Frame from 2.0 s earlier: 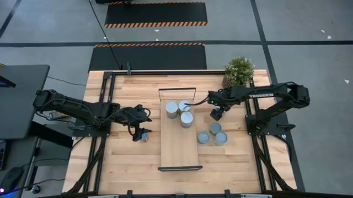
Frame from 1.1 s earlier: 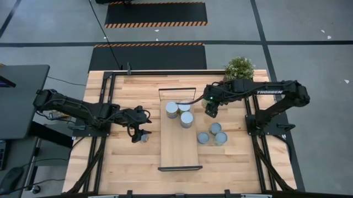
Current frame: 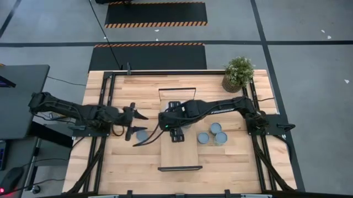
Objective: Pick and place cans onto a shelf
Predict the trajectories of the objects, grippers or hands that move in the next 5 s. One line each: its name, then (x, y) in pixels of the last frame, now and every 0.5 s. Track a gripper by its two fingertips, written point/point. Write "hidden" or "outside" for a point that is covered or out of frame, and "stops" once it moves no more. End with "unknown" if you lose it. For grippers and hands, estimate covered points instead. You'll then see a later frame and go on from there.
robot's right gripper: (171, 131)/(170, 118) (170, 143)/(166, 131) (171, 142)/(167, 129) (176, 136)/(172, 122) (175, 138)/(171, 124) (175, 139)/(167, 126) (177, 137)/(169, 125) (176, 131)/(169, 118) (171, 132)/(166, 118) (161, 123)/(159, 109) (163, 118)/(160, 104)

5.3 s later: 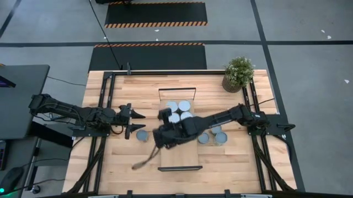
short can with green label: (215, 129) (215, 129) hidden hidden (215, 129) (215, 129) (215, 129) (210, 130) (202, 133) (193, 137) (189, 138)
robot's right gripper: (161, 131)/(158, 116) (185, 143)/(186, 126) (198, 135)/(200, 121) (208, 129)/(215, 117) (209, 129)/(216, 117) (212, 133)/(219, 122) (214, 132)/(218, 124) (210, 130)/(215, 121) (199, 141)/(202, 131) (191, 142)/(194, 132) (187, 143)/(190, 132)

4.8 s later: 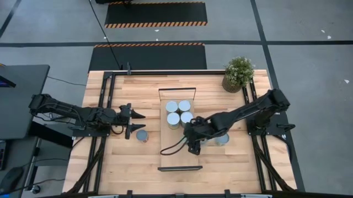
robot's left gripper: (145, 117)/(146, 125) (146, 117)/(146, 125) (146, 117)/(146, 125) (145, 118)/(146, 125) (145, 118)/(146, 125) (145, 118)/(146, 125) (145, 122)/(144, 130) (135, 130)/(134, 138) (134, 134)/(135, 141) (137, 136)/(139, 146) (141, 128)/(144, 140)
robot's right gripper: (188, 144)/(191, 133) (187, 145)/(189, 133) (187, 145)/(189, 131) (187, 146)/(187, 132) (189, 143)/(186, 130) (189, 138)/(187, 126) (194, 137)/(194, 124) (198, 139)/(200, 125) (199, 138)/(201, 125) (200, 132)/(200, 119) (199, 127)/(201, 114)

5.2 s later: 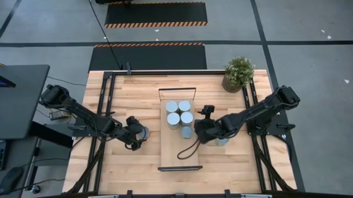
short can with orange label: (143, 134) (144, 134) (144, 134) (154, 135) (166, 138) (171, 141) (171, 139) (172, 137) (174, 135) stops
robot's left gripper: (144, 127)/(147, 140) (144, 126)/(148, 138) (144, 128)/(148, 137) (155, 128)/(156, 139) (171, 134)/(171, 145) (171, 133)/(171, 147) (168, 132)/(168, 147) (165, 128)/(165, 142) (166, 124)/(168, 138) (166, 122)/(168, 136) (163, 132)/(165, 147)
robot's right gripper: (196, 124)/(198, 112) (194, 120)/(197, 108) (195, 120)/(197, 108) (199, 118)/(203, 105) (201, 121)/(204, 108) (201, 122)/(204, 109) (201, 122)/(203, 109) (200, 122)/(203, 109) (200, 123)/(203, 110) (202, 128)/(205, 115) (208, 134)/(212, 121)

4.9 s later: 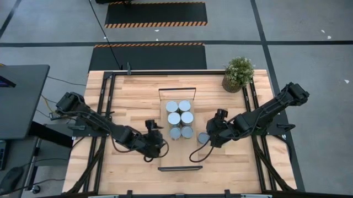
robot's left gripper: (163, 128)/(165, 143) (162, 132)/(165, 147) (162, 134)/(165, 150) (162, 134)/(166, 150) (162, 134)/(166, 150) (162, 134)/(166, 150) (162, 134)/(166, 150) (164, 135)/(167, 150) (163, 137)/(166, 153) stops
robot's right gripper: (208, 134)/(210, 121) (211, 137)/(216, 125) (215, 139)/(220, 128) (216, 140)/(222, 129) (220, 141)/(226, 131) (221, 143)/(227, 134) (215, 144)/(220, 135) (201, 150)/(204, 139) (190, 154)/(192, 143) (189, 152)/(191, 139) (190, 149)/(193, 136)

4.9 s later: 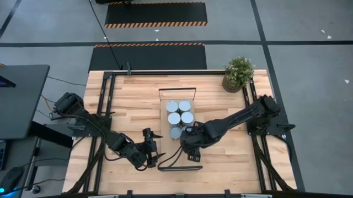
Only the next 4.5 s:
short can with silver lid: hidden hidden (203, 139) (203, 139) (203, 139) (203, 134) (196, 133) (188, 136) (184, 140) (179, 143)
robot's left gripper: (163, 137)/(165, 153) (163, 138)/(165, 153) (163, 138)/(165, 153) (163, 138)/(165, 153) (163, 138)/(165, 153) (164, 137)/(166, 153) (163, 137)/(165, 154) (167, 131)/(168, 146) (172, 133)/(170, 146) (177, 137)/(173, 149)
robot's right gripper: (189, 151)/(192, 138) (205, 143)/(207, 130) (208, 142)/(209, 129) (205, 144)/(206, 130) (204, 143)/(205, 130) (206, 141)/(206, 131) (199, 137)/(200, 125) (187, 147)/(186, 134) (184, 146)/(184, 134) (181, 151)/(180, 139)

